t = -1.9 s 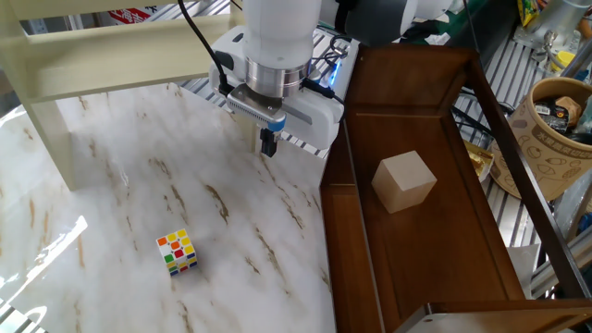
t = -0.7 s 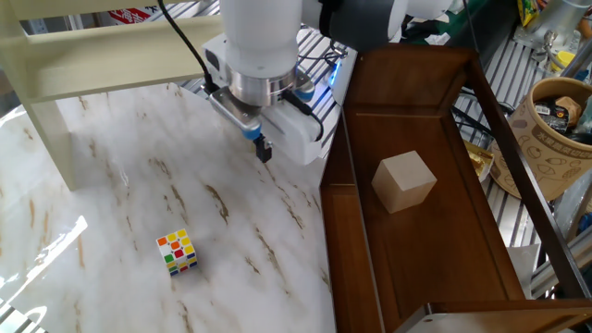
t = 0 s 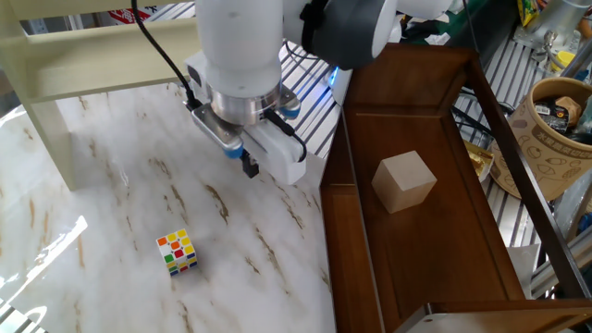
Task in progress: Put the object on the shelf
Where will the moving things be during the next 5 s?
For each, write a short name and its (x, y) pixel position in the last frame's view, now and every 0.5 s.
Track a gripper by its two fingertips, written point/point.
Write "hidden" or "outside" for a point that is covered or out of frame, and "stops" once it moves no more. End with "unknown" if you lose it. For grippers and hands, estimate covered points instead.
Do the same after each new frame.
gripper: (251, 173)/(251, 173) (240, 184)/(240, 184) (236, 186)/(236, 186) (236, 185)/(236, 185) (235, 185)/(235, 185) (233, 187)/(233, 187) (228, 190)/(228, 190) (206, 203)/(206, 203) (196, 212)/(196, 212) (194, 217)/(194, 217) (186, 235)/(186, 235)

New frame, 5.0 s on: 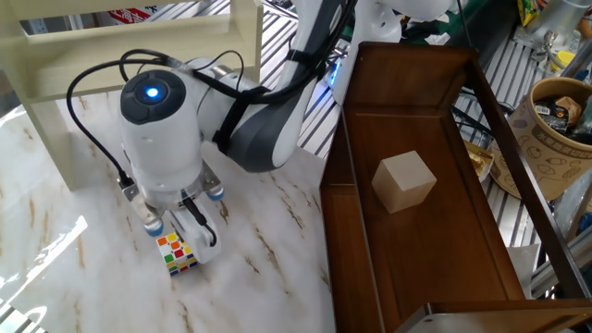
gripper: (184, 237)/(184, 237) (182, 242)/(182, 242) (177, 248)/(177, 248) (177, 248)/(177, 248) (177, 248)/(177, 248) (167, 232)/(187, 264) (166, 237)/(188, 272) (168, 234)/(190, 267) (169, 239)/(190, 272) stops

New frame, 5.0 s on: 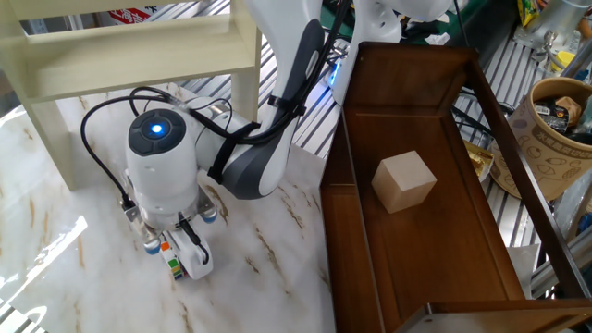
Rubik's cube: (181, 257) (181, 257) (180, 243) (178, 231) (178, 218) (174, 210) (172, 208) (172, 209) (171, 209) (166, 193) (158, 166)
gripper: (169, 239)/(190, 272) (169, 240)/(190, 271) (173, 237)/(186, 258) (171, 220)/(185, 241) (172, 206)/(186, 228) (167, 196)/(181, 219) (167, 196)/(180, 219) (166, 196)/(177, 220) (166, 196)/(177, 220) (167, 193)/(177, 217) (157, 163)/(168, 187)

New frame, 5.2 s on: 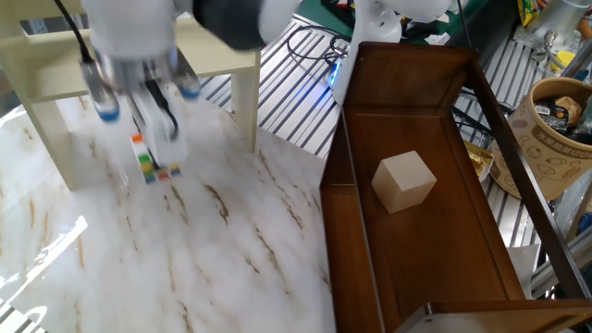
Rubik's cube: (154, 155) (141, 111) (139, 106) (140, 105) (139, 106) (138, 101) (137, 87) (139, 73) (140, 59) (141, 49) (139, 46)
gripper: (147, 140)/(160, 164) (132, 98)/(145, 120) (131, 93)/(144, 115) (132, 92)/(145, 115) (132, 92)/(142, 115) (132, 89)/(141, 113) (128, 65)/(138, 88) (132, 40)/(143, 60) (133, 38)/(145, 57) stops

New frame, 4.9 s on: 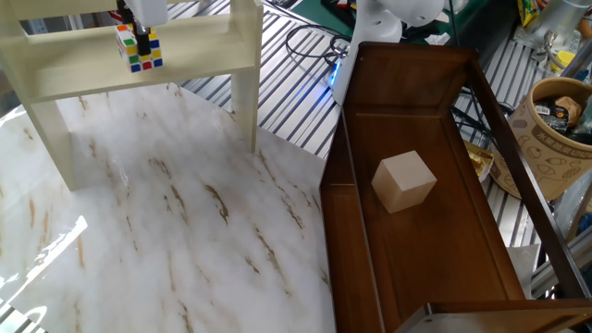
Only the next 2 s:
Rubik's cube: (140, 46) (139, 47) (140, 61) stops

